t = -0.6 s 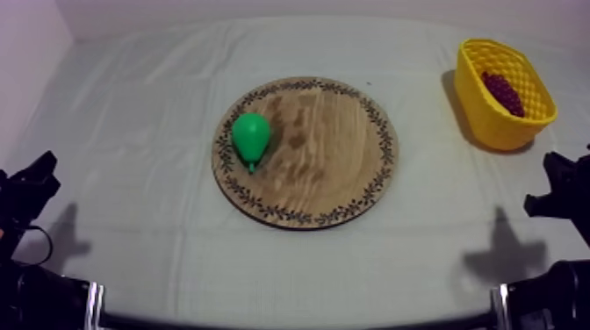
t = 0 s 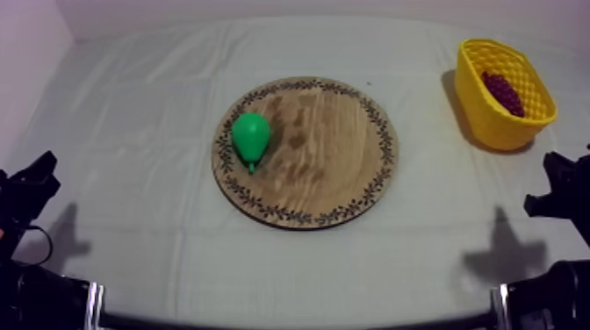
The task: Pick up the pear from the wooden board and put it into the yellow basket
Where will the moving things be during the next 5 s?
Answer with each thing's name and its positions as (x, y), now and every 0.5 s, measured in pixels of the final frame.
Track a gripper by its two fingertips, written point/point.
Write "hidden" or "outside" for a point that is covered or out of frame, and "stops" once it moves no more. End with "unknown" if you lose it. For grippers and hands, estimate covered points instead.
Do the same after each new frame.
robot's right gripper: (552, 161)/(553, 161) (552, 161)/(553, 161) (552, 156)/(552, 155) (563, 85)/(564, 85) outside outside (278, 4)/(279, 3) (260, 58)/(261, 58) (236, 69)/(272, 57) (218, 91)/(285, 63) (230, 118)/(291, 93)

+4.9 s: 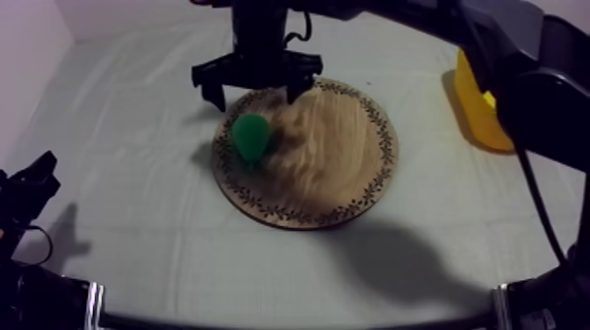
green pear: (251, 138) (252, 138) (254, 137) (296, 87) (364, 4) (427, 34) (489, 64) hidden hidden hidden hidden
robot's right gripper: (229, 109)/(291, 84) (228, 138)/(284, 114) (235, 140)/(281, 120) (250, 112)/(285, 97) outside outside (505, 58)/(534, 54) (484, 67)/(527, 58) (504, 39)/(542, 33) (531, 108)/(550, 101) (534, 159)/(537, 158)

